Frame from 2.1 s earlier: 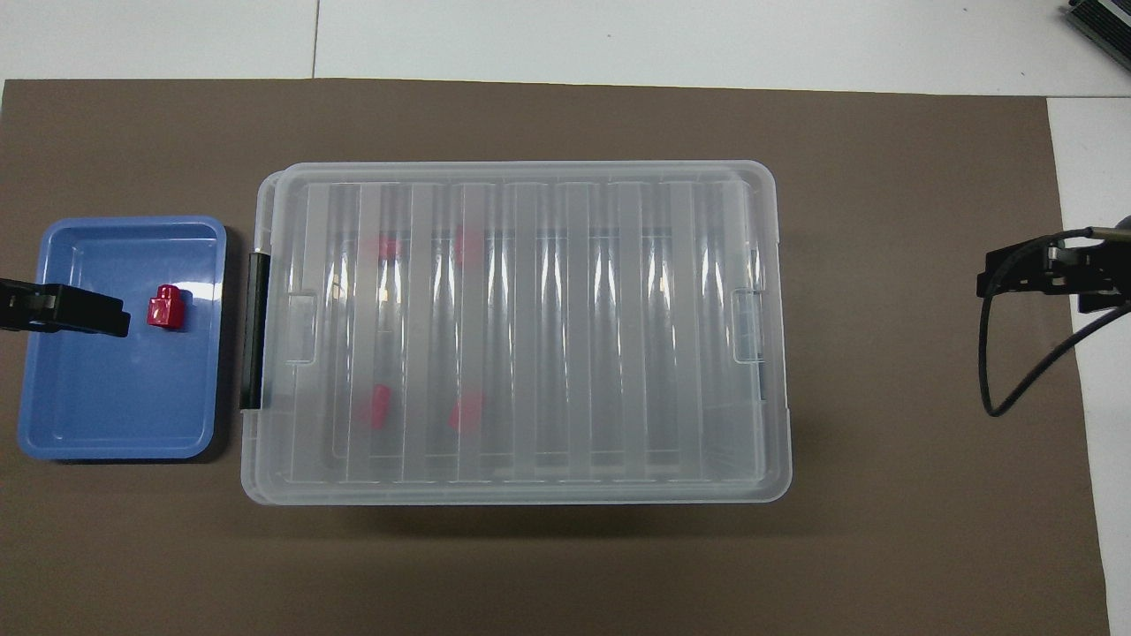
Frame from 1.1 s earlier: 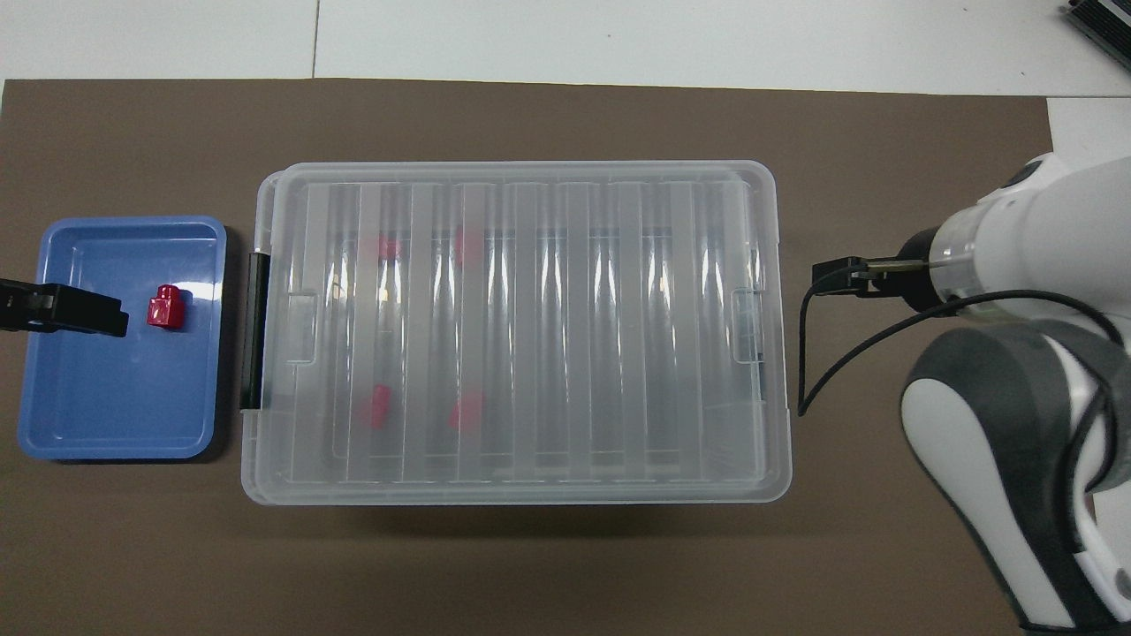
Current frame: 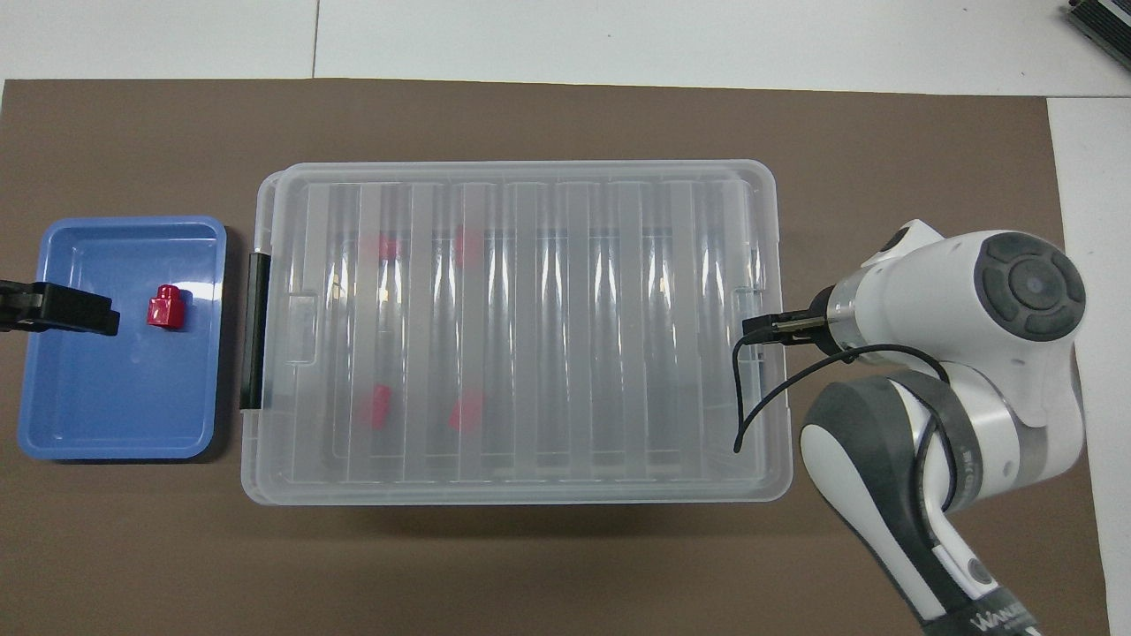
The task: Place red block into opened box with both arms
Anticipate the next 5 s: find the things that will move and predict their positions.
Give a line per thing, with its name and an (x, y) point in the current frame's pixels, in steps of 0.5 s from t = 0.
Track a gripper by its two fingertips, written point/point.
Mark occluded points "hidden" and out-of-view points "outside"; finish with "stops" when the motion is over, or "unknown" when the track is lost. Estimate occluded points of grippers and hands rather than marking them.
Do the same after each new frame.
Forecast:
clear plastic lid: (525, 330) (549, 329) (590, 327) (616, 327) (627, 327) (642, 329) (657, 329) (666, 329) (685, 329) (695, 329) (700, 329)
red block: (166, 307) (166, 307) (166, 307) (166, 307) (166, 307) (166, 307) (166, 307) (160, 309) (157, 306) (141, 278) (234, 263)
robot's left gripper: (105, 321)/(4, 318) (97, 305)/(2, 308) (122, 279)/(38, 280) (125, 293)/(50, 290) (156, 288)/(86, 290) (177, 293)/(112, 297) (179, 296)/(120, 299) (167, 297)/(143, 298) (167, 295)/(143, 296) (131, 264)/(104, 267) (250, 238)/(223, 247)
robot's right gripper: (829, 329)/(758, 333) (861, 322)/(790, 325) (902, 316)/(830, 318) (926, 317)/(853, 316) (937, 319)/(863, 318) (954, 322)/(879, 322) (974, 325)/(899, 326) (983, 329)/(906, 331) (1004, 334)/(927, 334) (1016, 337)/(937, 335) (1021, 336)/(942, 334)

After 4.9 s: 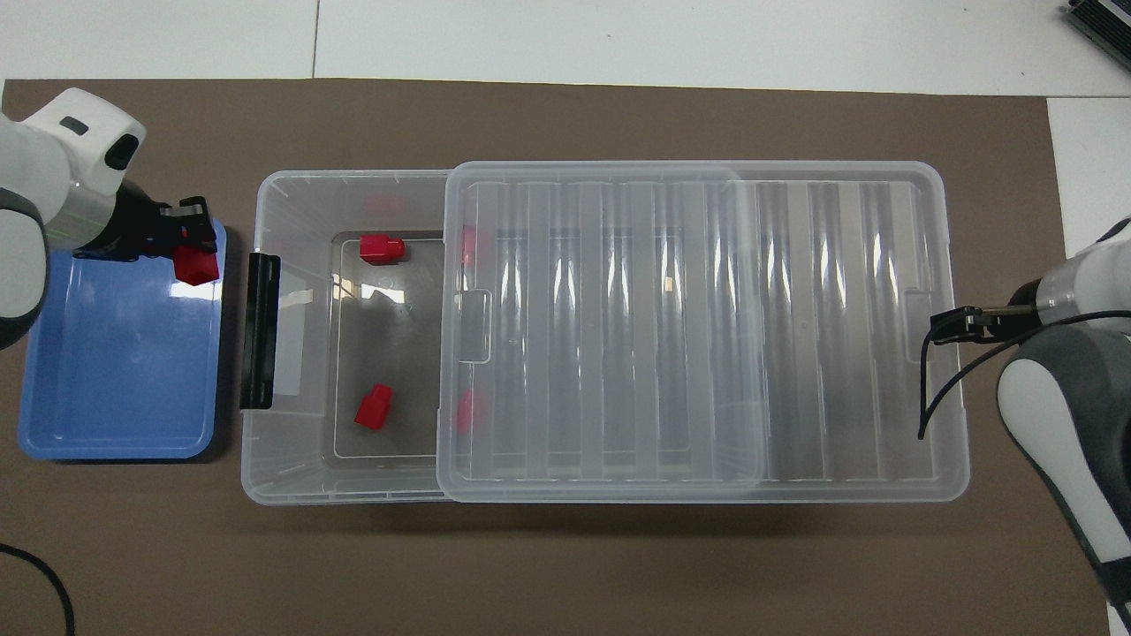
red block: (194, 260) (328, 271) (355, 293) (390, 313) (394, 318) stops
robot's left gripper: (206, 242)/(178, 249) (340, 249)/(313, 260) (364, 272)/(338, 280) (402, 298)/(378, 301) (405, 304)/(382, 305) (402, 307)/(380, 308) (402, 309)/(380, 310) (402, 309)/(380, 310) (415, 316)/(361, 319) (417, 314)/(357, 317) (407, 311)/(342, 313)
robot's right gripper: (1019, 337)/(940, 336) (1057, 329)/(970, 327) (1129, 339)/(1030, 335) (1122, 337)/(1024, 330) (1115, 331)/(1018, 324) stops

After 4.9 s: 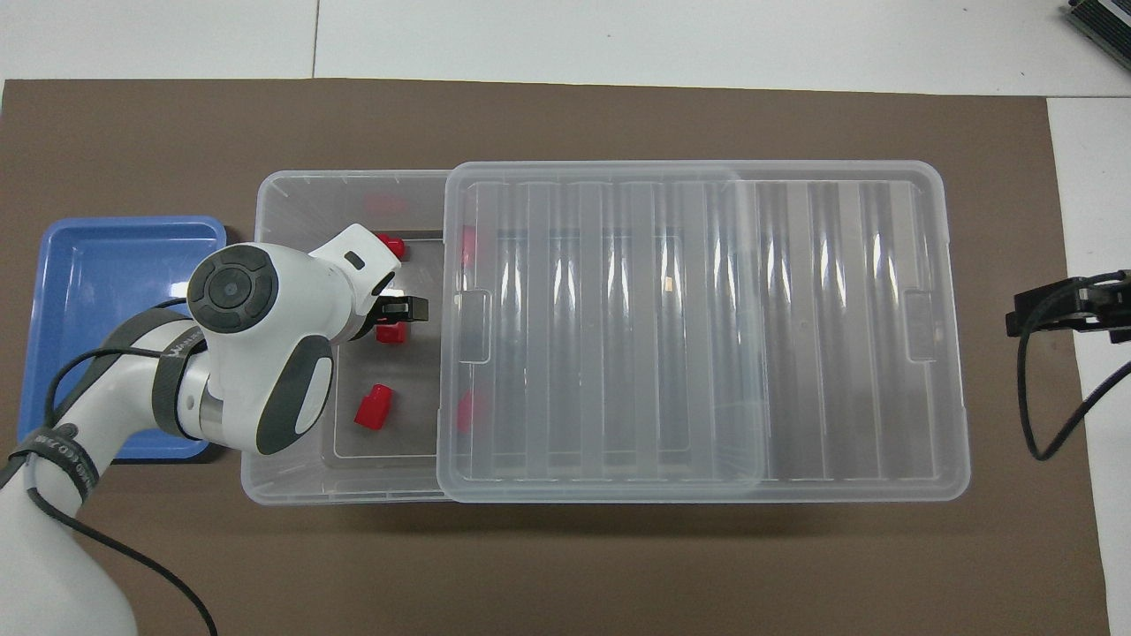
robot's left gripper: (410, 309)/(347, 312) (395, 319)/(328, 322) (308, 304)/(228, 306) (190, 305)/(105, 303) (164, 317)/(74, 314) (153, 319)/(60, 314) (125, 287)/(27, 284) (144, 290)/(49, 284) (139, 276)/(41, 269) stops
robot's right gripper: (1112, 332)/(1015, 326) (1112, 332)/(1015, 326) (1112, 332)/(1015, 326) (1112, 332)/(1015, 326) (1112, 332)/(1015, 326) (1112, 332)/(1016, 326) (1112, 332)/(1016, 326) (1112, 332)/(1016, 326) (1111, 333)/(1015, 326) (1110, 322)/(1015, 316) (1111, 309)/(1023, 308)

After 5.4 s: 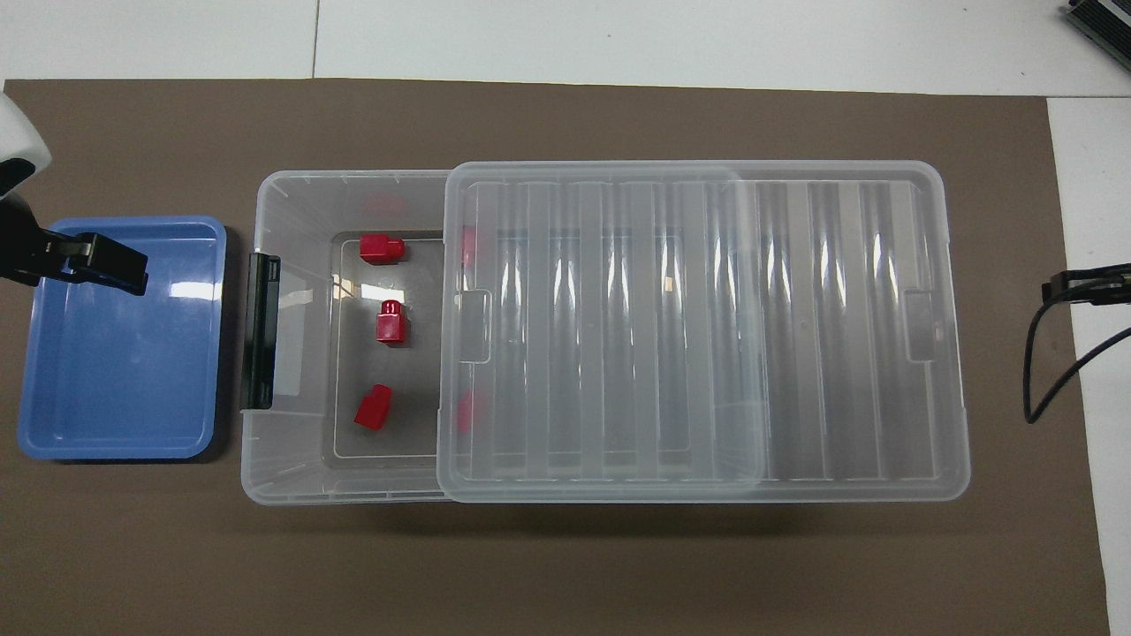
clear plastic lid: (700, 329) (700, 329) (699, 329) (672, 329) (613, 329) (567, 329) (544, 330) (539, 330) (529, 330) stops
robot's right gripper: (1074, 293)/(1048, 294) (1007, 283)/(1007, 283) (963, 279)/(963, 279) (924, 272)/(923, 272) (861, 274)/(860, 274) (819, 279)/(818, 279) (799, 283)/(798, 283) (796, 283)/(795, 283) (783, 285)/(783, 285) (782, 285)/(781, 285) (879, 269)/(838, 275)

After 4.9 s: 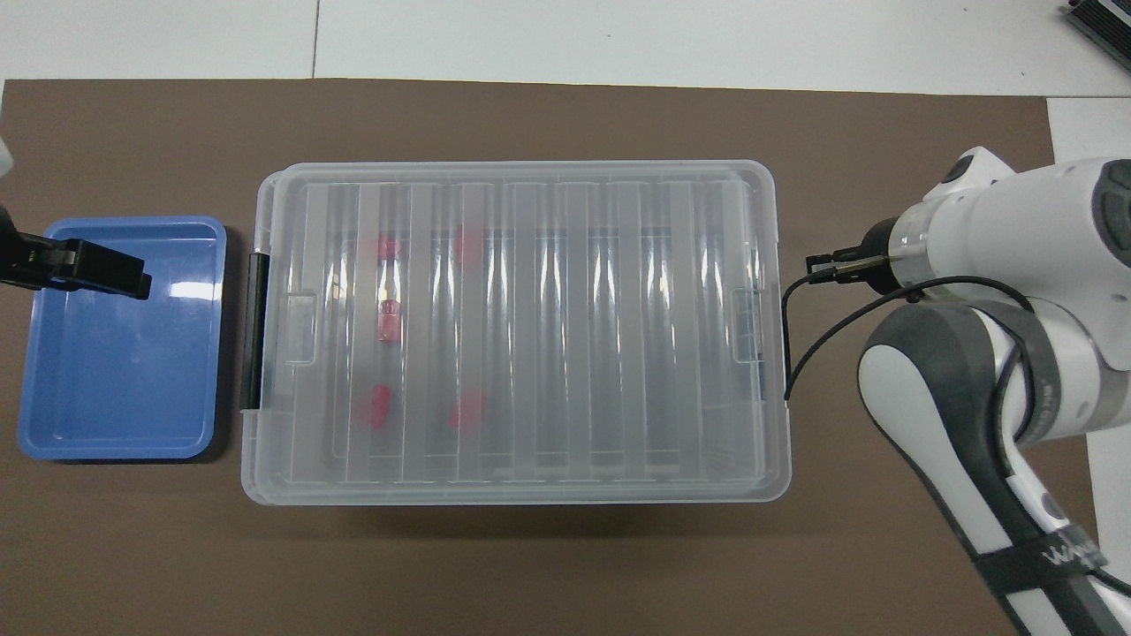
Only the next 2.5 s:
robot's right gripper: (836, 269)/(813, 271) (987, 279)/(902, 284) (1067, 316)/(975, 307) (1075, 318)/(983, 307) stops

